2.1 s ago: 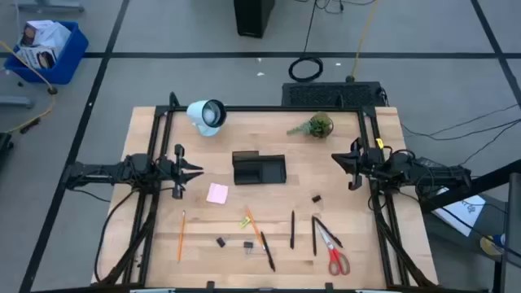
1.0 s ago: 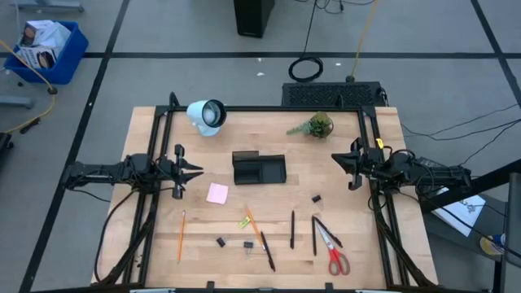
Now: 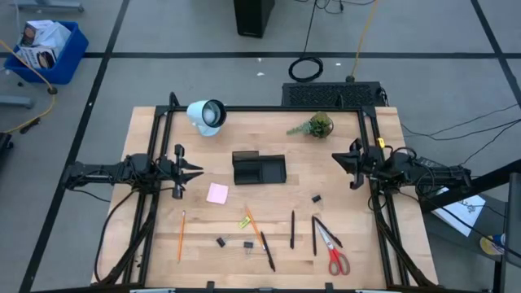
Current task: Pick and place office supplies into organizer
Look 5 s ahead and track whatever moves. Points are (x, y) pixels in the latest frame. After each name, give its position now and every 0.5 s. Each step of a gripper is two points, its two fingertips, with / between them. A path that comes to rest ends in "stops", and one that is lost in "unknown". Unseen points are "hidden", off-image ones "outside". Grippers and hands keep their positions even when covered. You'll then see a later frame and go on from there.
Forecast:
robot's right gripper: (331, 157)/(331, 157) (332, 161)/(332, 161) (340, 171)/(340, 171) (301, 186)/(301, 186) (309, 184)/(309, 184) (313, 197)/(316, 194) (308, 200)/(316, 192) (311, 199)/(320, 192) (311, 201)/(319, 195) stops

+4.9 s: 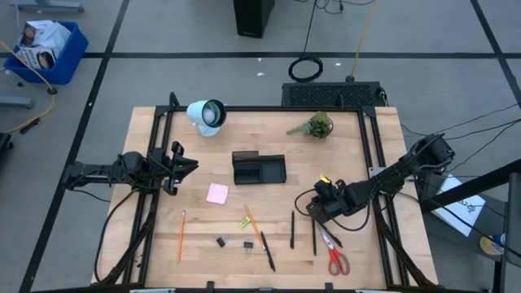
black binder clip: hidden hidden (288, 198) (274, 188) (250, 188) (244, 175) stops
robot's right gripper: (311, 200)/(317, 196) (306, 201)/(311, 196) (284, 199)/(287, 193) (271, 189)/(274, 182) (247, 189)/(250, 182) (241, 172)/(245, 165) (242, 170)/(246, 164) (241, 170)/(246, 162) (240, 175)/(246, 166) (238, 212)/(239, 202) (255, 239)/(256, 228)

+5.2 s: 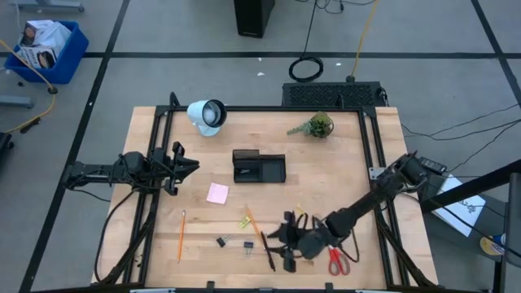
robot's right gripper: (266, 250)/(266, 240) (289, 276)/(290, 268) (320, 283)/(323, 277) (327, 276)/(331, 272) (327, 277)/(331, 272) (327, 274)/(331, 269) (330, 278)/(335, 273) (329, 279)/(334, 275) (331, 275)/(335, 270) stops

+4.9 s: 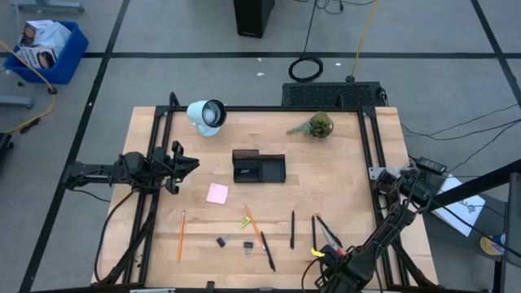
red-handled scissors: (338, 252) (338, 251) (336, 249) (322, 240) (308, 232) (290, 220) (264, 197) (256, 186) (256, 182) (256, 172) (255, 163)
robot's left gripper: (200, 161)/(200, 164) (200, 161)/(200, 164) (200, 161)/(200, 164) (200, 161)/(200, 164) (200, 164)/(199, 167) (200, 164)/(199, 168) (199, 171)/(198, 175) (204, 174)/(202, 176) (214, 176)/(212, 183) (217, 170)/(219, 180) (226, 166)/(232, 175)
robot's right gripper: (333, 276)/(337, 272) (337, 277)/(340, 273) (337, 277)/(340, 274) (336, 272)/(336, 271) (319, 259)/(319, 258) (283, 235)/(283, 235) (251, 216)/(251, 216) (252, 209)/(251, 208) (252, 208)/(252, 208) (252, 183)/(252, 182) (247, 181)/(246, 181)

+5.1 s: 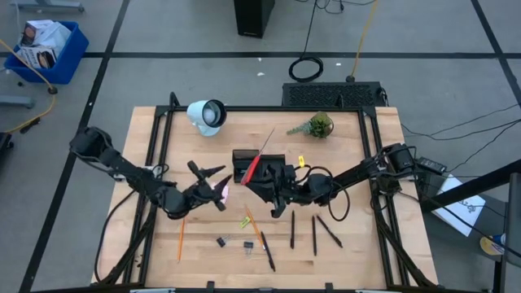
red-handled scissors: (255, 162) (255, 161) (256, 160) (260, 165) (255, 174) (250, 187) (246, 200) (243, 209) stops
robot's left gripper: (227, 166)/(233, 175) (234, 173)/(239, 182) (239, 171)/(243, 182) (249, 172)/(253, 183) (248, 171)/(252, 178) (245, 177)/(245, 177) (236, 184)/(237, 186) (233, 184)/(237, 195) (235, 193)/(238, 205) stops
robot's right gripper: (246, 181)/(246, 181) (247, 179)/(247, 178) (247, 177)/(247, 176) (247, 177)/(247, 176) (246, 179)/(246, 178) (252, 199)/(252, 199) (255, 211)/(256, 210) (261, 224)/(262, 213) (263, 225)/(265, 217) (260, 230)/(262, 224) (258, 233)/(260, 228)

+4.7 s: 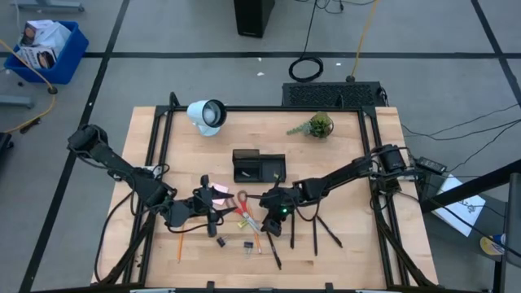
robot's left gripper: (235, 196)/(238, 208) (235, 196)/(237, 208) (235, 197)/(237, 209) (234, 199)/(236, 210) (234, 200)/(236, 211) (233, 200)/(235, 211) (233, 200)/(235, 211) (233, 200)/(235, 211) (227, 182)/(232, 189) (229, 178)/(235, 183) (236, 190)/(242, 194)
robot's right gripper: (259, 230)/(261, 224) (254, 236)/(256, 231) (256, 233)/(259, 229) (259, 230)/(262, 226) (263, 229)/(267, 225) (261, 236)/(265, 233) (259, 236)/(262, 233) (260, 235)/(262, 231) (270, 223)/(271, 218) (288, 211)/(288, 206) (321, 192)/(321, 187)

